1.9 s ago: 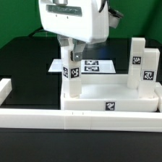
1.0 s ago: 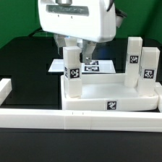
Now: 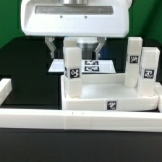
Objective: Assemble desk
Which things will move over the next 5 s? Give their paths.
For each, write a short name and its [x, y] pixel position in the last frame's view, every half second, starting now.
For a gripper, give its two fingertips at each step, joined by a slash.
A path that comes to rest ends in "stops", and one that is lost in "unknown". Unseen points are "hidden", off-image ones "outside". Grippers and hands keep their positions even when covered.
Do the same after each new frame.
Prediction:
white desk leg: [73, 72] [73, 72] [72, 73] [72, 73] [72, 73] [74, 73] [76, 73] stops
white desk leg: [133, 62] [133, 62] [133, 62] [133, 62] [133, 62] [131, 61] [130, 60] stops
gripper: [59, 57]/[91, 58] [57, 58]/[89, 58] [65, 58]/[79, 58] [65, 58]/[79, 58] [65, 58]/[78, 59] [69, 57]/[77, 60] [73, 57]/[77, 61] [69, 56]/[83, 62] [65, 57]/[93, 61] [61, 59]/[93, 60] [58, 60]/[89, 59]

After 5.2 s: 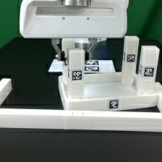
white desk leg: [130, 60] [130, 61] [131, 61] [134, 62] stops
gripper: [64, 60]/[83, 59] [66, 59]/[80, 59] [66, 59]/[79, 60] [69, 59]/[76, 62] [72, 59]/[75, 62] [70, 58]/[85, 64] [65, 58]/[91, 63] [63, 59]/[94, 62] [60, 60]/[91, 60] [68, 61]/[81, 60] [67, 60]/[82, 61]

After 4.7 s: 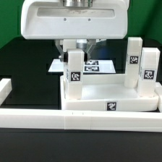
white desk leg: [149, 72] [149, 73] [149, 73] [150, 74] [150, 73] [150, 73] [150, 73] [150, 73] [150, 73] [150, 73] [150, 77]
white desk leg: [133, 63] [134, 63] [135, 63] [136, 64] [136, 63] [136, 63] [135, 63] [135, 63] [135, 63] [135, 63] [140, 66]
white desk leg: [70, 63] [71, 63] [71, 63] [73, 62] [73, 62] [72, 62] [72, 63] [72, 63] [72, 63] [72, 63] [75, 62]
gripper: [67, 61]/[81, 60] [67, 60]/[82, 61] [66, 60]/[78, 61] [68, 59]/[76, 62] [72, 59]/[76, 63] [67, 58]/[83, 64] [62, 58]/[88, 63] [61, 60]/[93, 62] [60, 61]/[91, 61] [66, 61]/[83, 61] [67, 60]/[82, 61]

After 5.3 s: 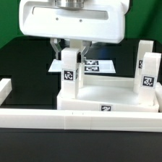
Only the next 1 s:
white desk leg: [70, 74] [64, 73] [64, 73]
white desk top: [108, 96] [104, 97] [104, 97]
white desk leg: [150, 79] [143, 82] [143, 81]
gripper: [63, 59]/[77, 61] [58, 58]/[71, 61] [62, 49]/[86, 53]

